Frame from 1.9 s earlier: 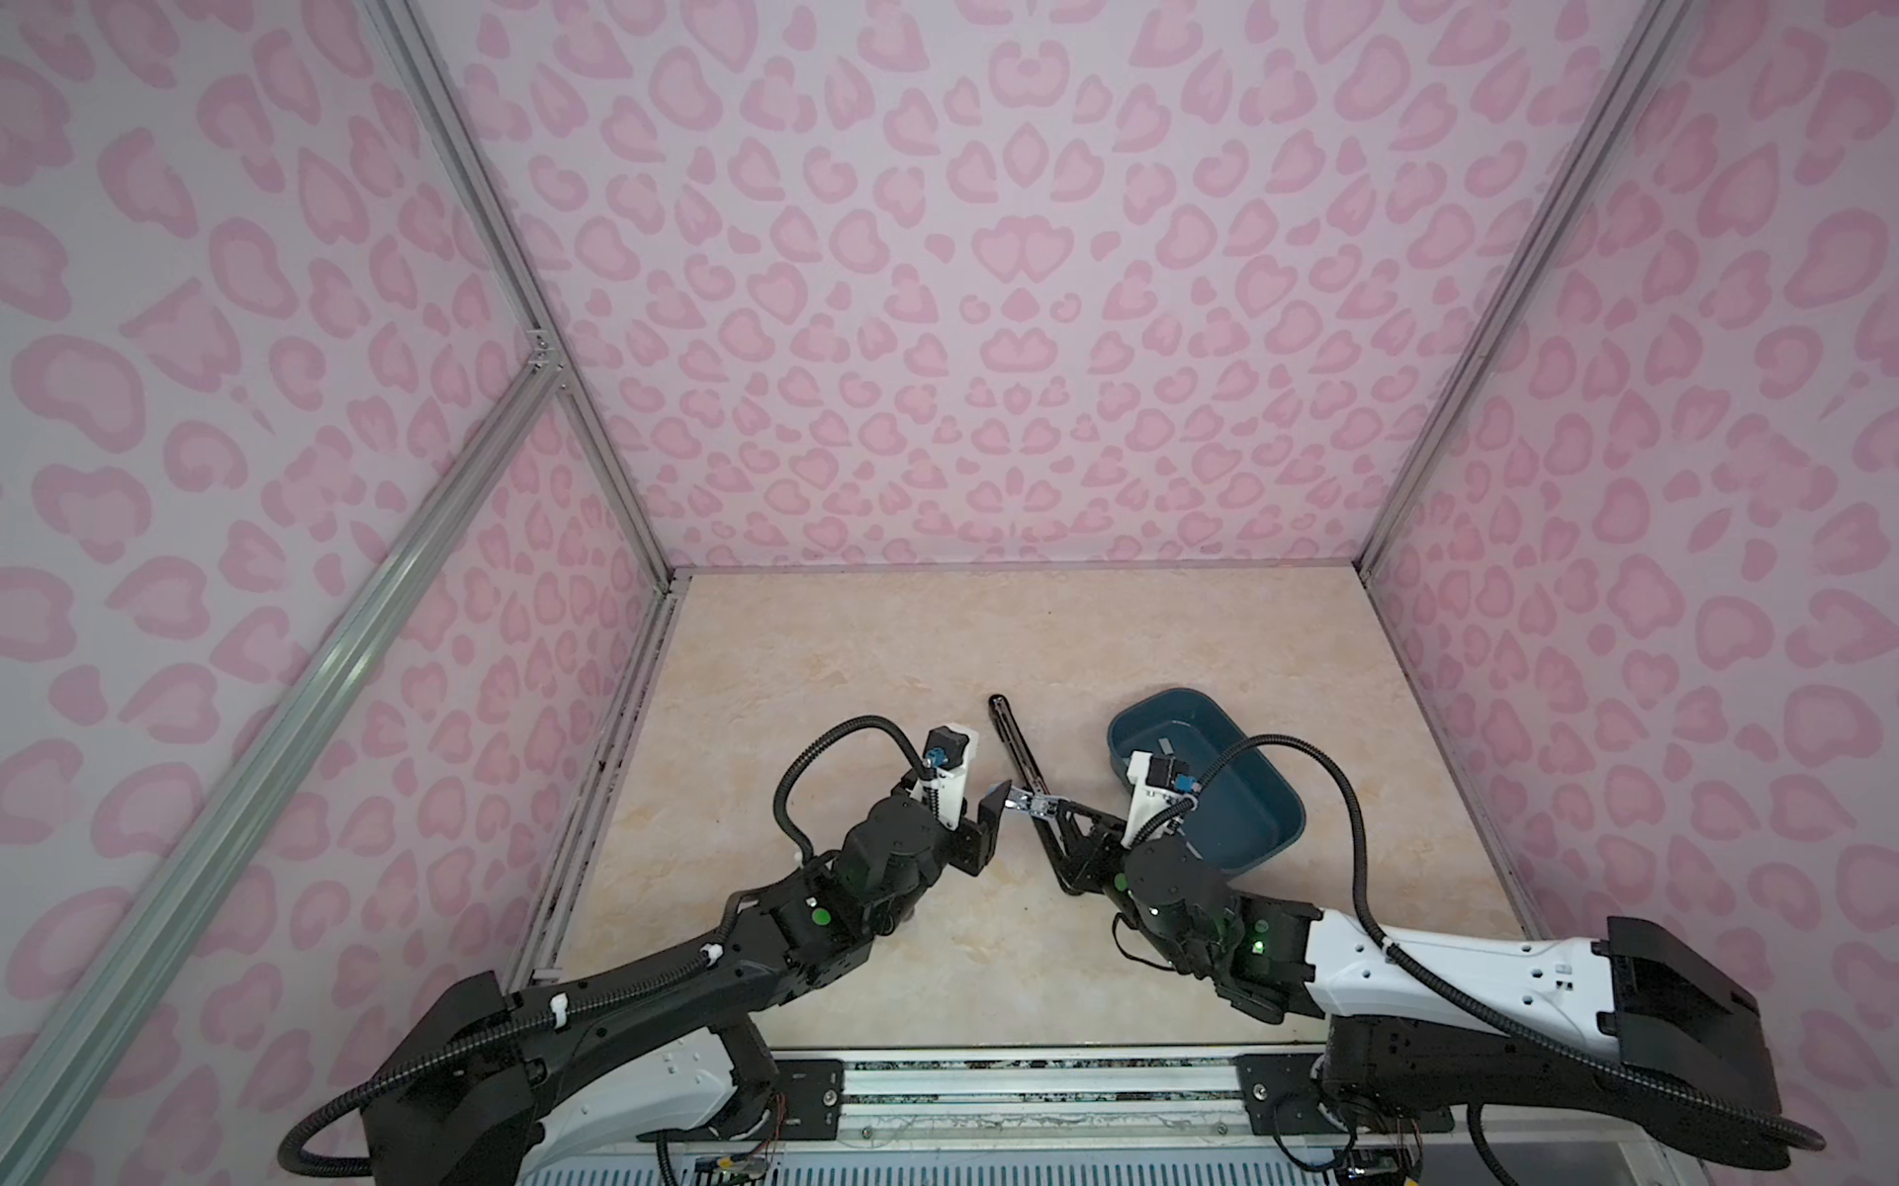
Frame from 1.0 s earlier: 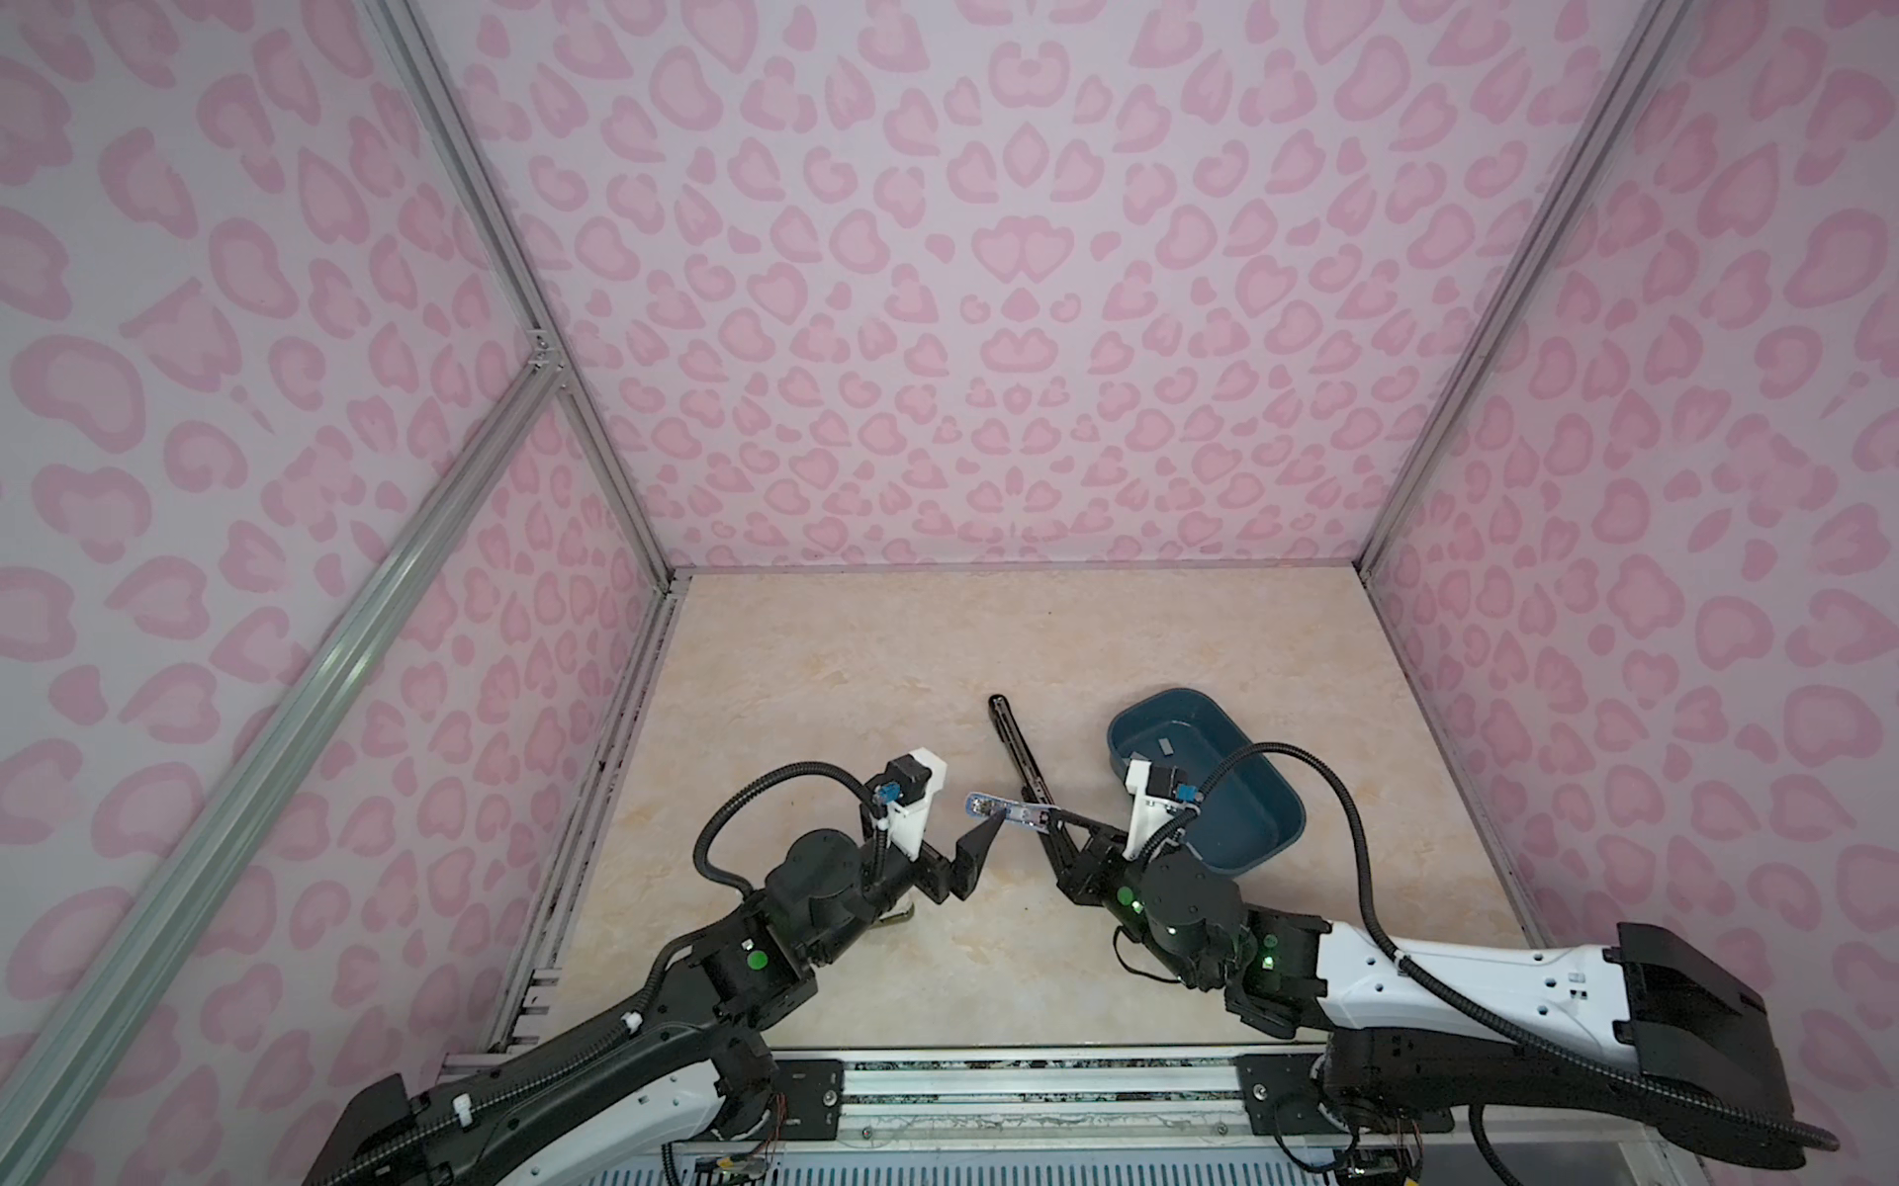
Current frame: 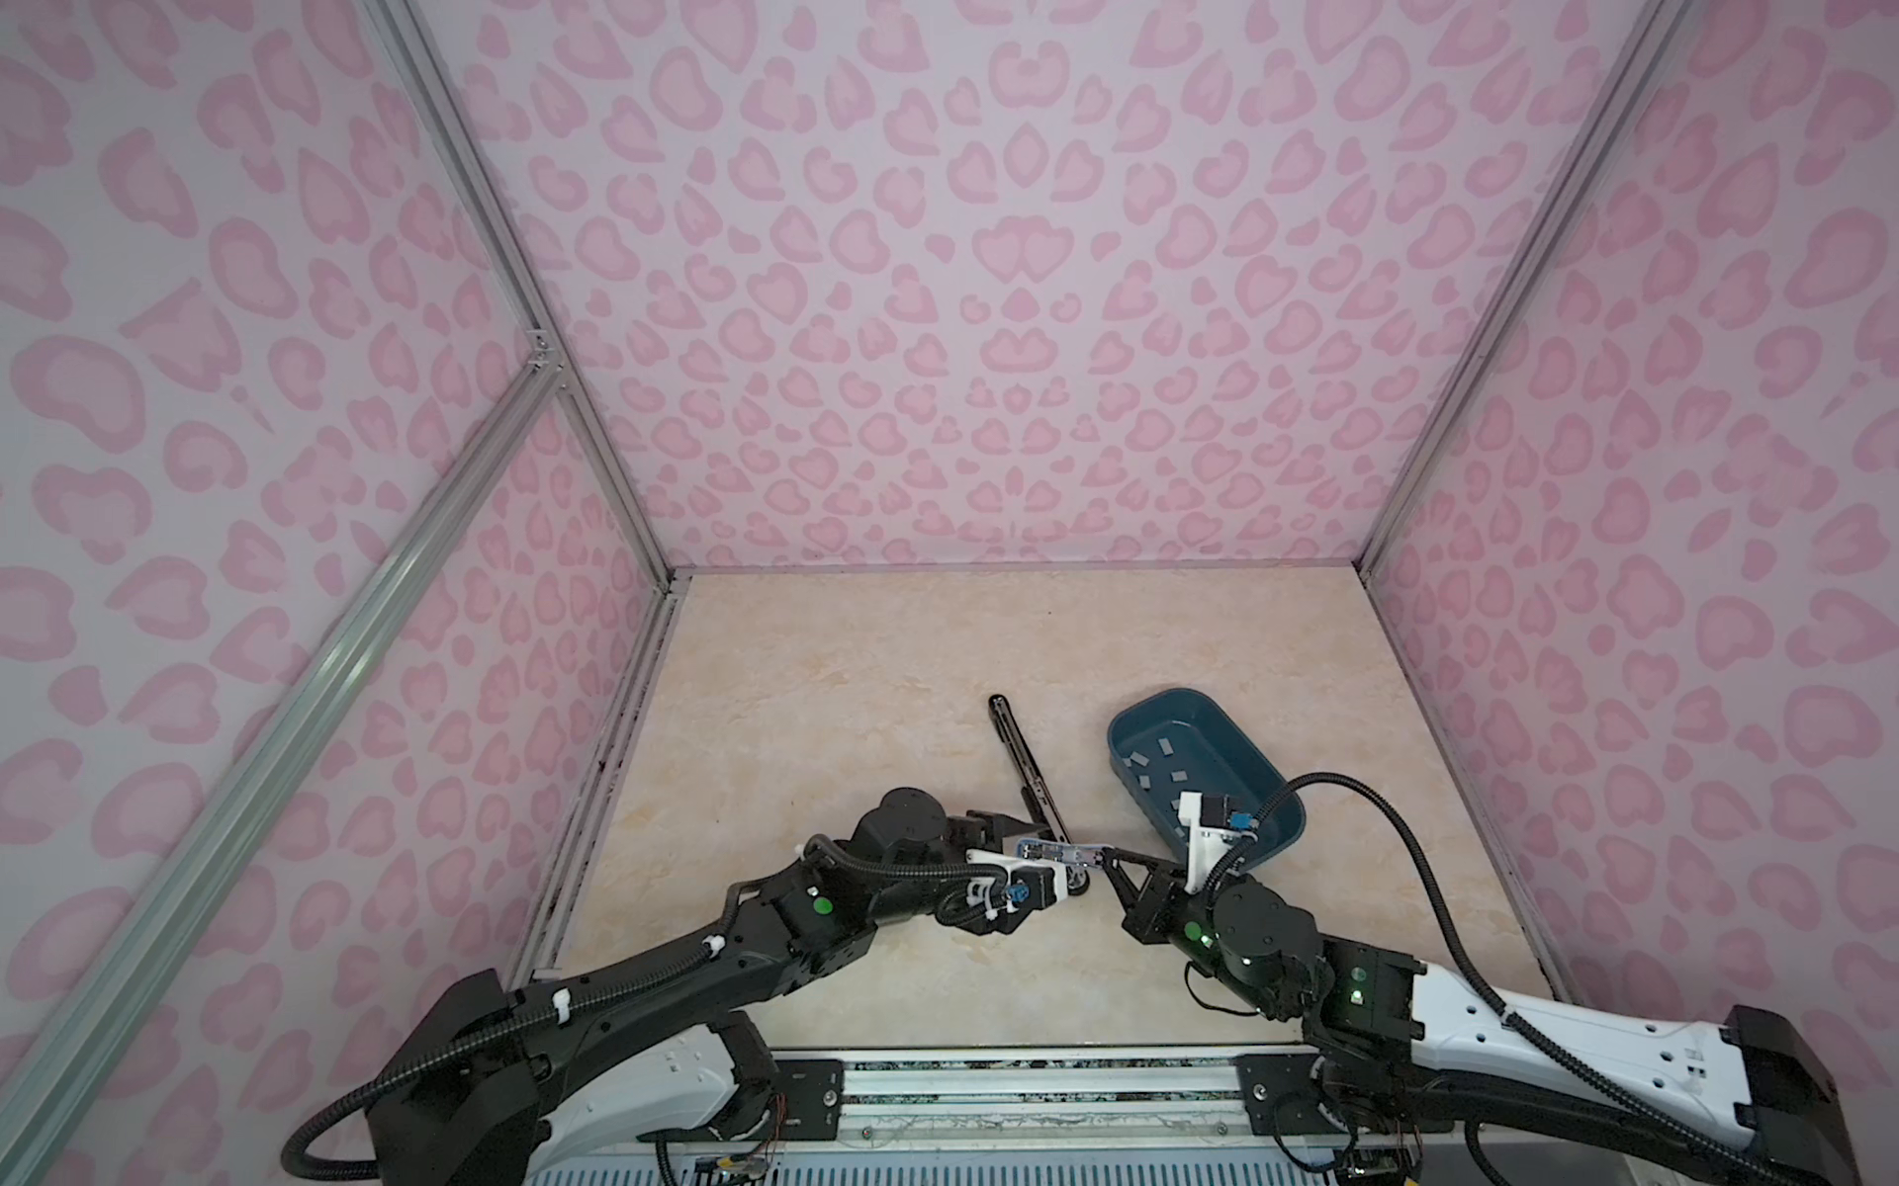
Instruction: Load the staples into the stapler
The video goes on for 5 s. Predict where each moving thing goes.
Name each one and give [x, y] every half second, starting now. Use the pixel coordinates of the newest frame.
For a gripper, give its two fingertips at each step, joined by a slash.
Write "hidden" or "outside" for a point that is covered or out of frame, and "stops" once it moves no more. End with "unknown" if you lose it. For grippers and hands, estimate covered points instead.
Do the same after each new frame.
small blue stapler: [1053, 854] [1059, 852] [1067, 848] [1102, 810] [1107, 816] stops
robot's left gripper: [1045, 828]/[1048, 891] [1057, 839]/[1054, 871] [1046, 814]/[1043, 834] [1067, 763]/[1058, 779] [1097, 784]/[1083, 796] [1099, 814]/[1083, 824] [1114, 807]/[1083, 828] [1122, 778]/[1093, 807] [969, 745]/[984, 794] [875, 818]/[913, 853] [895, 839]/[924, 872]
robot's right gripper: [1102, 854]/[1103, 854] [1093, 858]/[1095, 858] [1134, 833]/[1143, 835] [1194, 821]/[1210, 828] [1225, 818]/[1243, 827] [1227, 823]/[1244, 833] [1225, 822]/[1243, 832] [1219, 809]/[1244, 823] [1244, 777]/[1291, 791] [1257, 787]/[1307, 801] [1251, 791]/[1304, 806]

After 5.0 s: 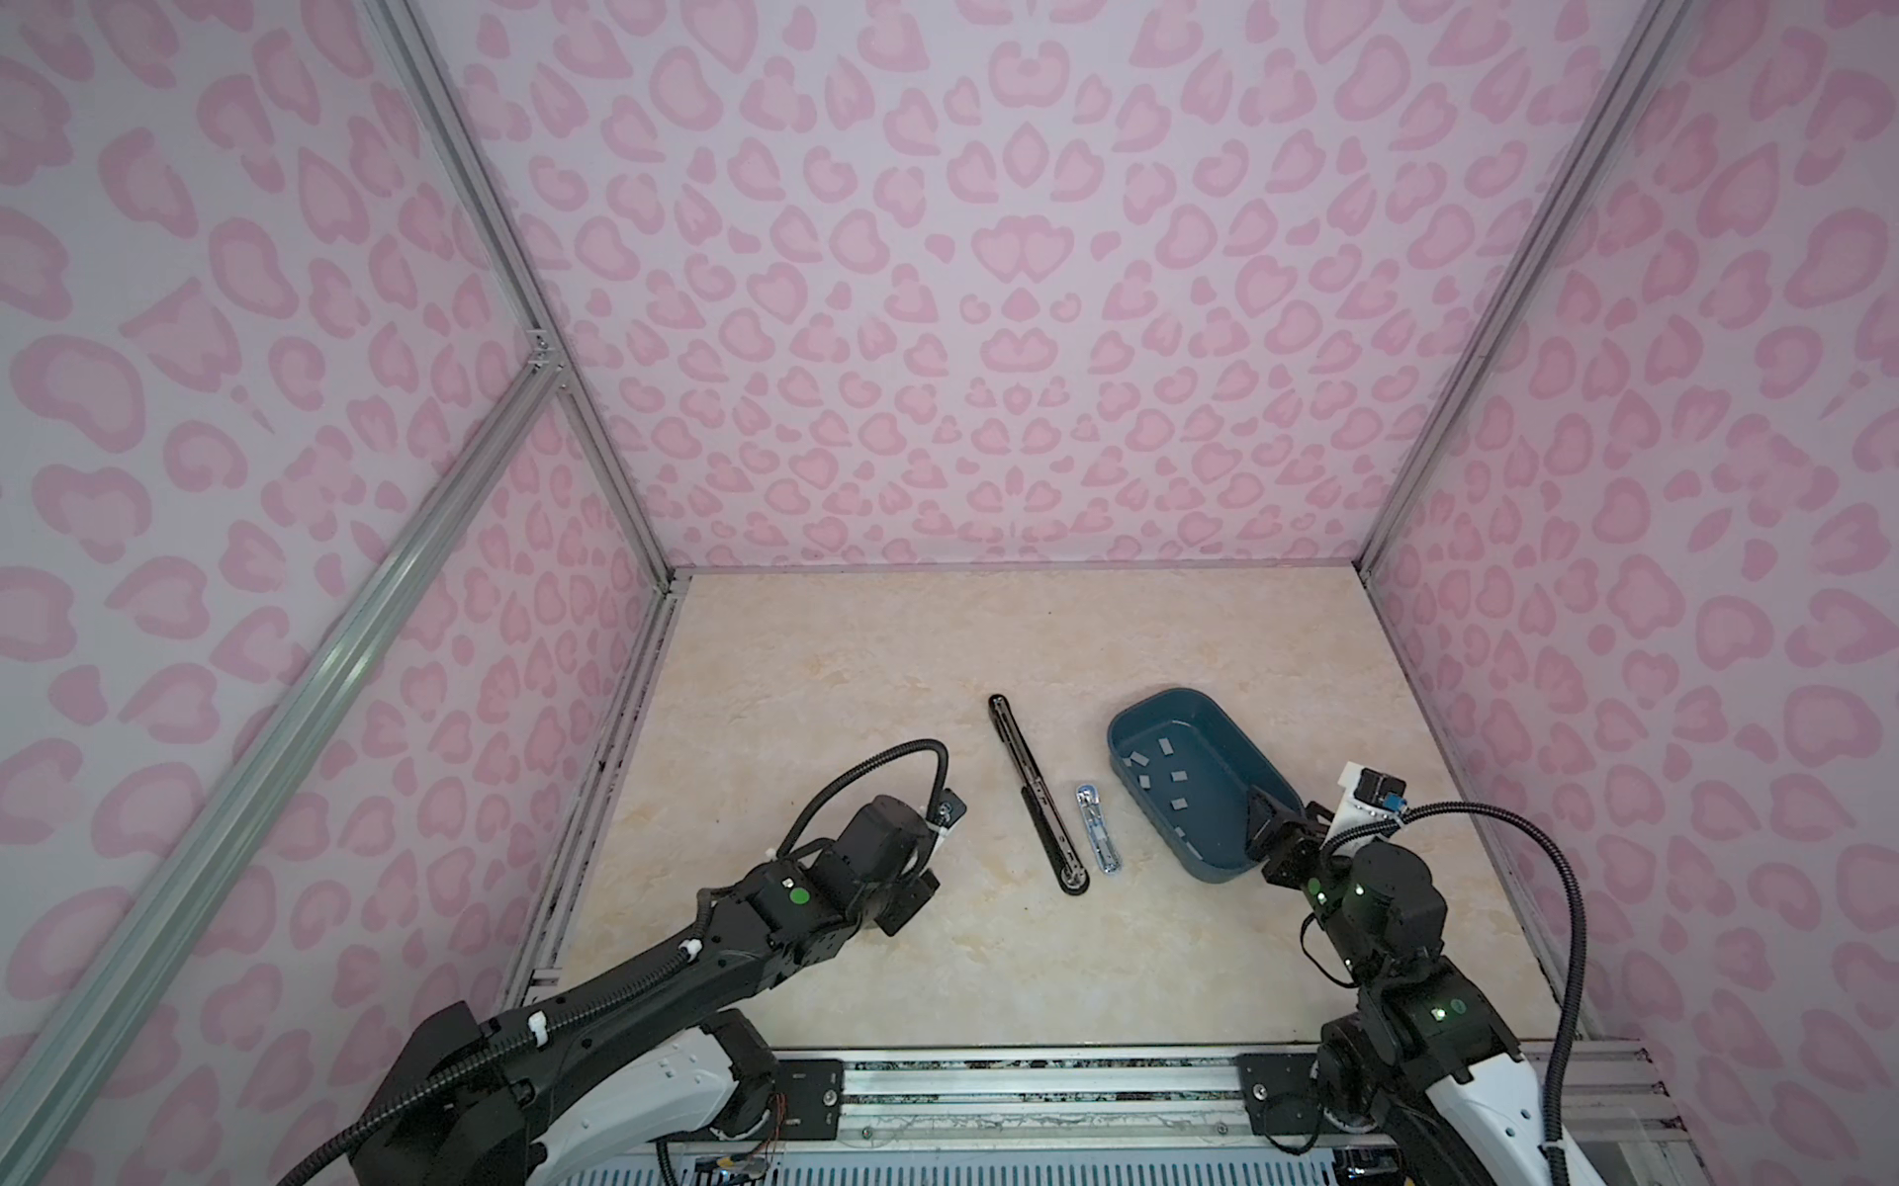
small beige stapler: hidden [884, 907] [884, 907] [884, 907] [888, 913] [919, 922] [958, 931] [956, 929] [955, 928] hidden hidden
robot's left gripper: [897, 838]/[926, 871] [840, 765]/[912, 788] [773, 822]/[852, 812] [732, 847]/[809, 825] [743, 846]/[819, 828] [782, 837]/[861, 832] [895, 838]/[962, 869] [915, 847]/[975, 878] [917, 891]/[972, 916] [939, 894]/[981, 916] [944, 888]/[979, 907]
robot's right gripper: [1250, 791]/[1304, 805] [1070, 912]/[1105, 852] [906, 933]/[931, 865] [882, 938]/[900, 884] [887, 934]/[894, 911] [940, 948]/[946, 930] [973, 952]/[986, 920] [985, 923]/[1001, 896] [1014, 936]/[1030, 910] [1007, 949]/[1022, 921] [1005, 950]/[1019, 923]

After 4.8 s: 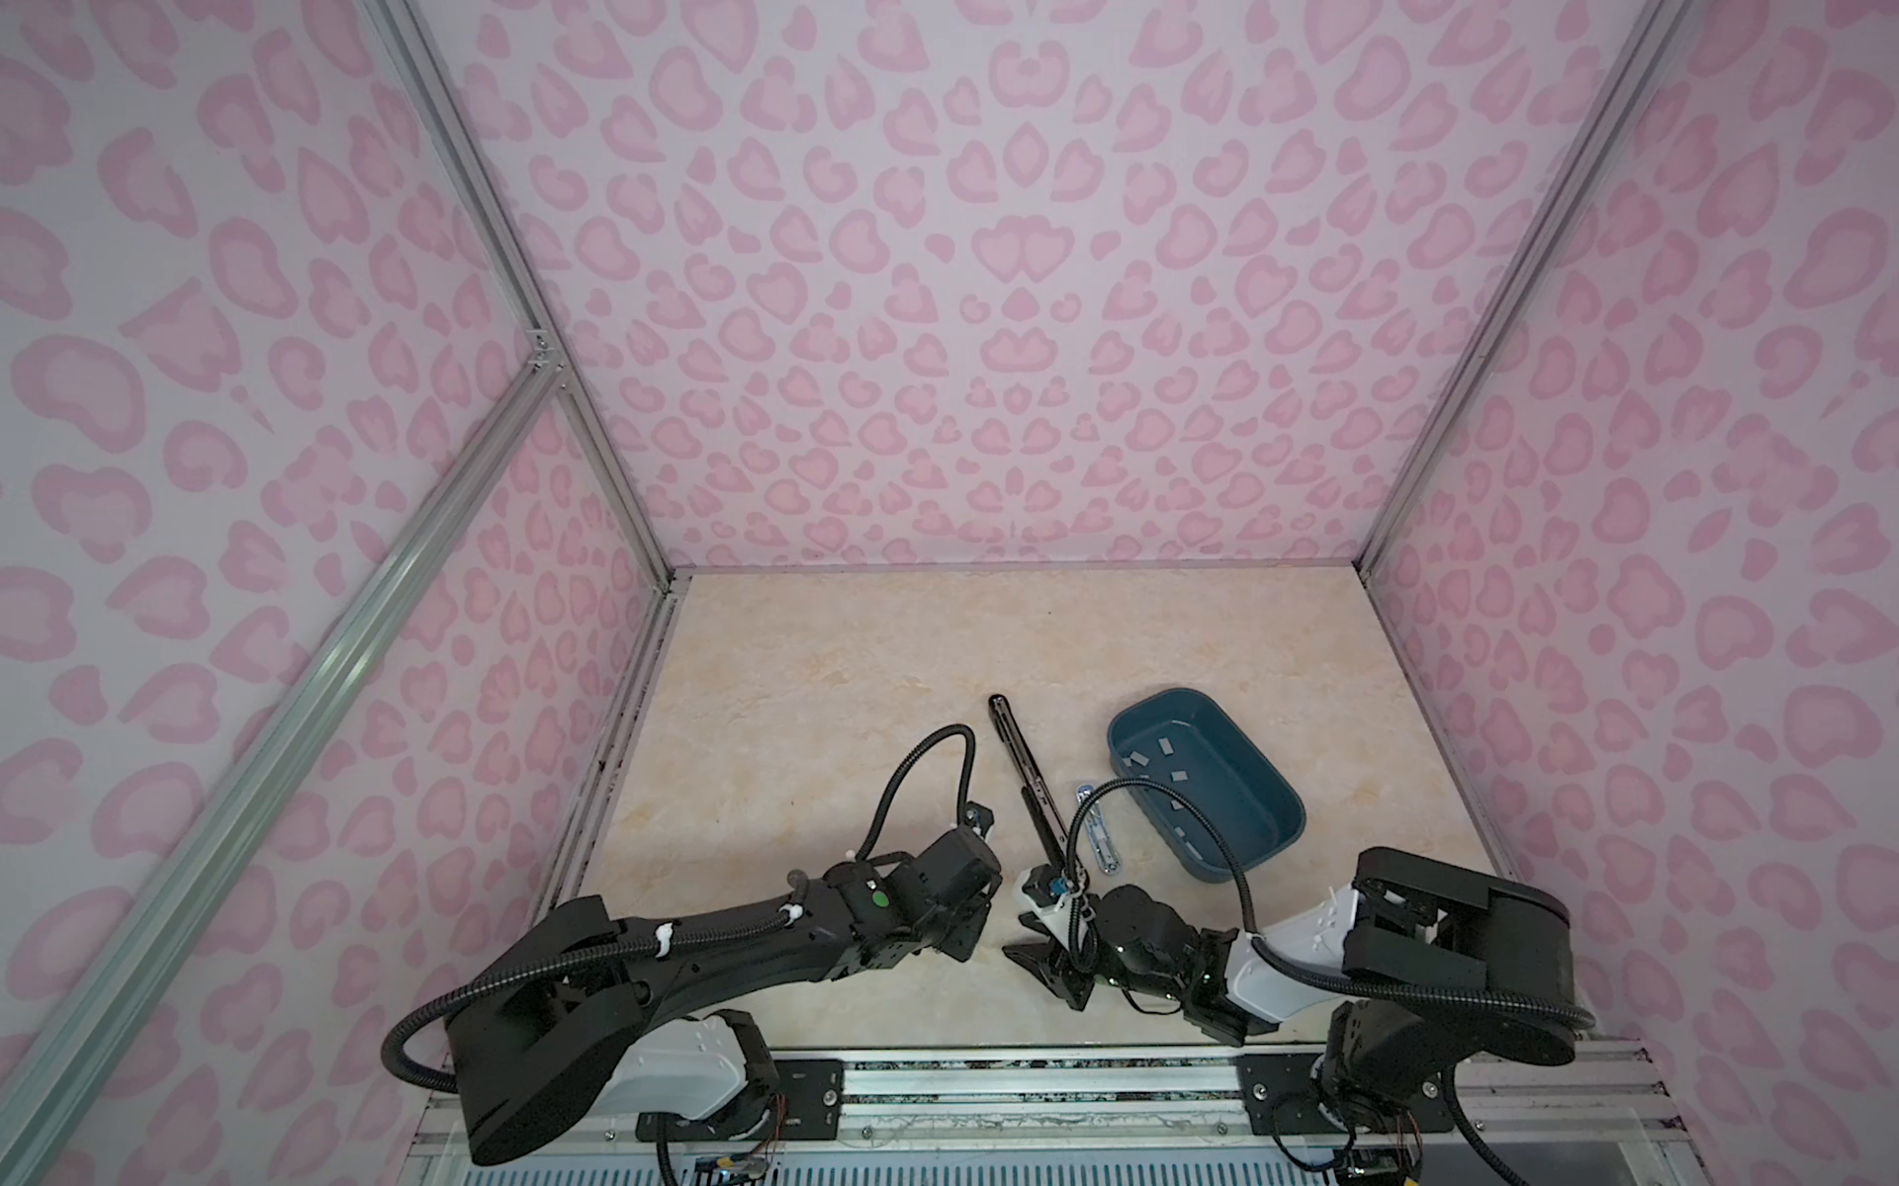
small beige stapler: hidden hidden hidden [973, 878] [981, 868] [983, 865] [976, 864] [975, 867] [1004, 898] [1012, 908] [1013, 913]
robot's left gripper: [949, 893]/[978, 909] [936, 891]/[979, 914] [949, 903]/[962, 910] [971, 859]/[985, 869] [988, 843]/[1002, 857] [992, 849]/[1005, 864] [984, 842]/[997, 857] [979, 829]/[993, 845] [1025, 886]/[1031, 909] [1029, 896]/[1034, 921] [1030, 899]/[1034, 924]
robot's right gripper: [1006, 950]/[1020, 923] [1004, 951]/[1018, 924] [1002, 952]/[1016, 926] [997, 879]/[1011, 864] [1025, 841]/[1042, 831] [1009, 849]/[1023, 841] [997, 859]/[1008, 852] [1058, 872]/[1078, 852] [1011, 942]/[1024, 888] [994, 969]/[998, 915] [1001, 958]/[1007, 900]

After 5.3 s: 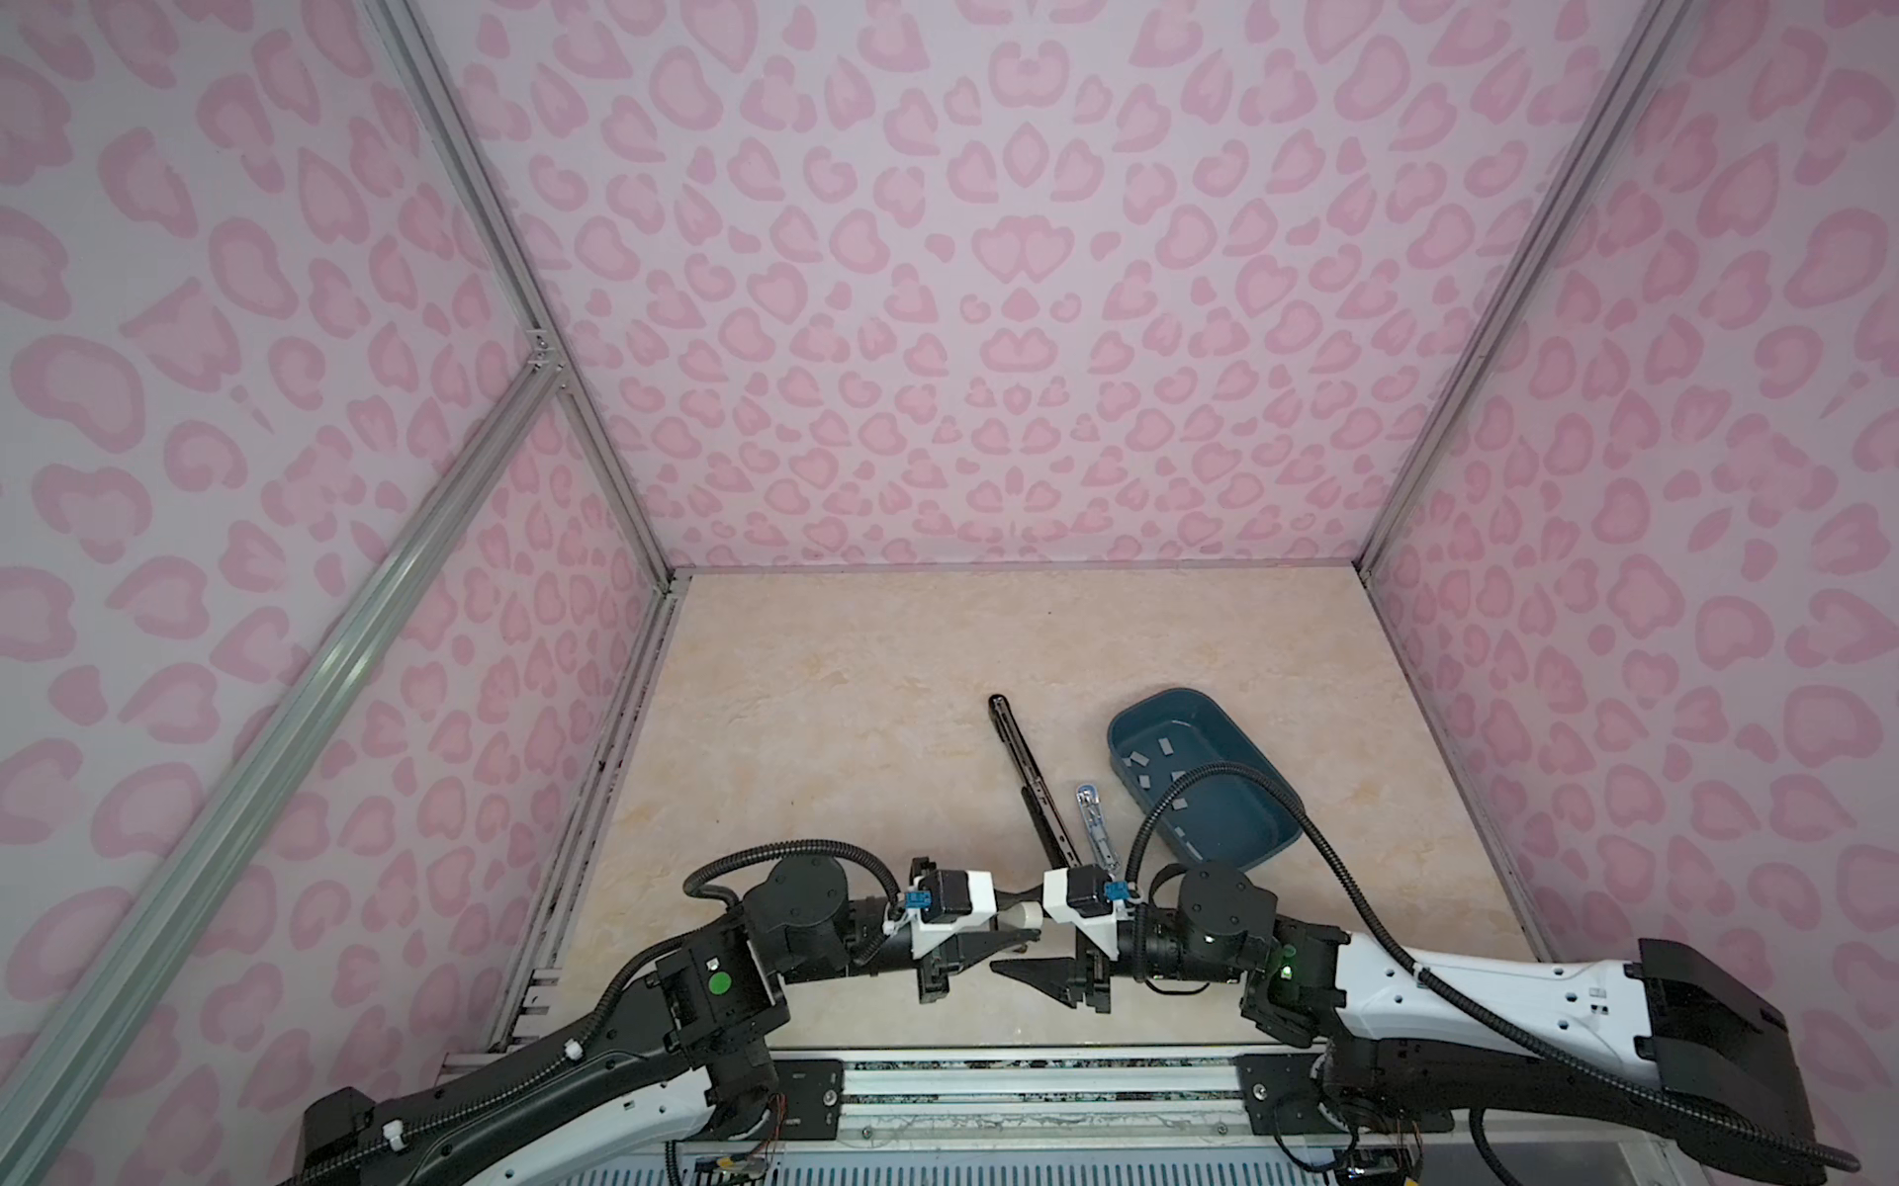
small beige stapler: [1015, 916] [1011, 924] [1009, 922] hidden hidden hidden [1000, 842] stops
robot's left gripper: [1034, 904]/[1038, 929] [1027, 913]/[1031, 938] [1010, 873]/[1026, 941] [830, 800]/[907, 824] [749, 847]/[833, 832] [753, 852]/[839, 838] [756, 849]/[840, 836] [754, 847]/[839, 834] [773, 791]/[862, 789] [817, 735]/[895, 736] [833, 712]/[909, 720]
robot's right gripper: [991, 964]/[995, 910] [989, 958]/[990, 930] [975, 929]/[980, 904] [982, 890]/[997, 879] [991, 865]/[1008, 858] [988, 852]/[1006, 846] [976, 817]/[1025, 801] [1173, 736]/[1218, 733] [1212, 739]/[1238, 741] [1214, 787]/[1233, 789] [1192, 838]/[1204, 839]

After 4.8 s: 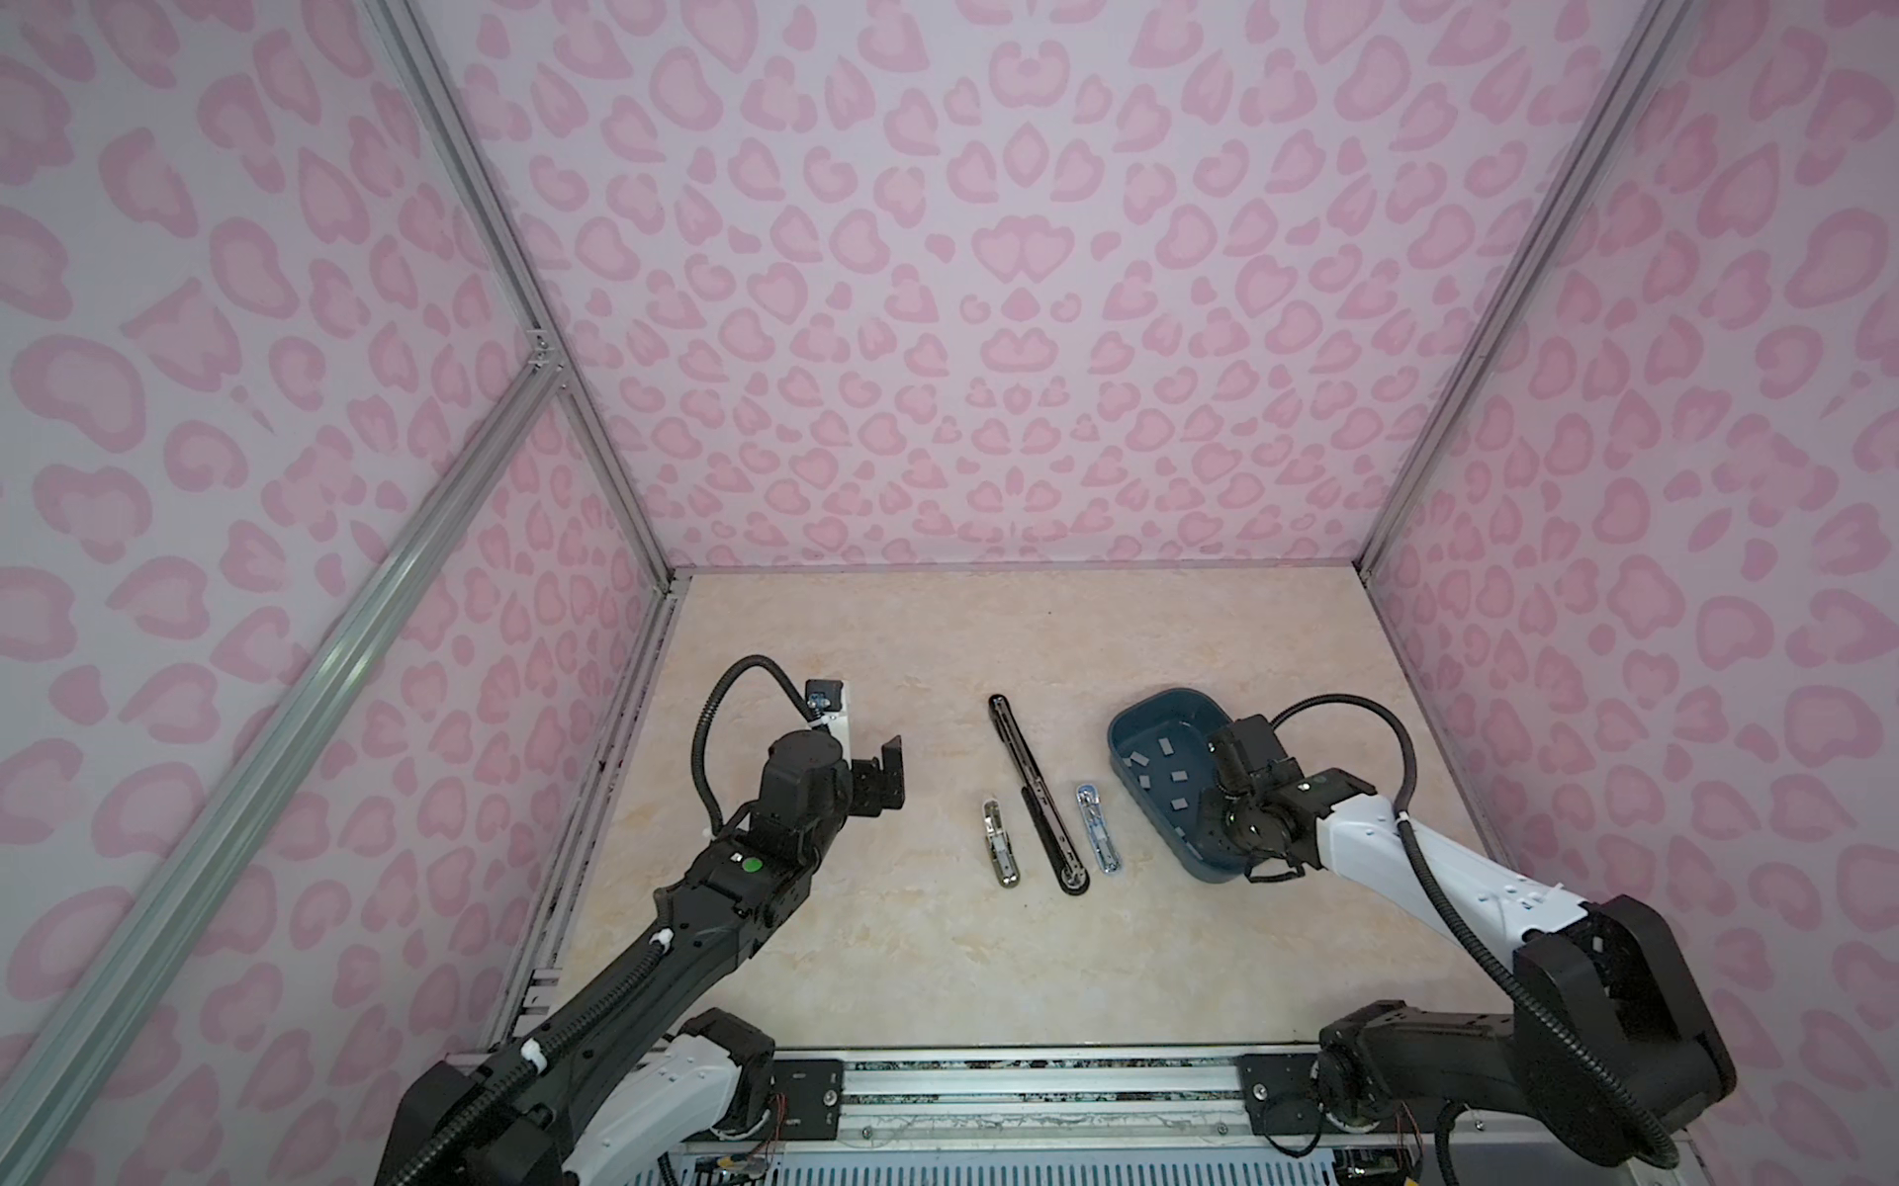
robot's left gripper: [822, 734]/[898, 739] [836, 706]/[912, 716] [841, 702]/[916, 714] [823, 713]/[901, 722] [786, 775]/[865, 775] [784, 775]/[863, 775] [785, 775]/[864, 775] [788, 774]/[866, 775] [803, 779]/[879, 777] [798, 813]/[872, 805] [790, 815]/[865, 804]
robot's right gripper: [1213, 828]/[1227, 829] [1163, 839]/[1174, 840] [1127, 814]/[1139, 815] [1134, 759]/[1151, 757] [1124, 766]/[1141, 761] [1129, 765]/[1145, 760] [1126, 753]/[1137, 750] [1126, 752]/[1133, 750] [1141, 754]/[1146, 753] [1118, 756]/[1124, 754] [1079, 806]/[1084, 804]

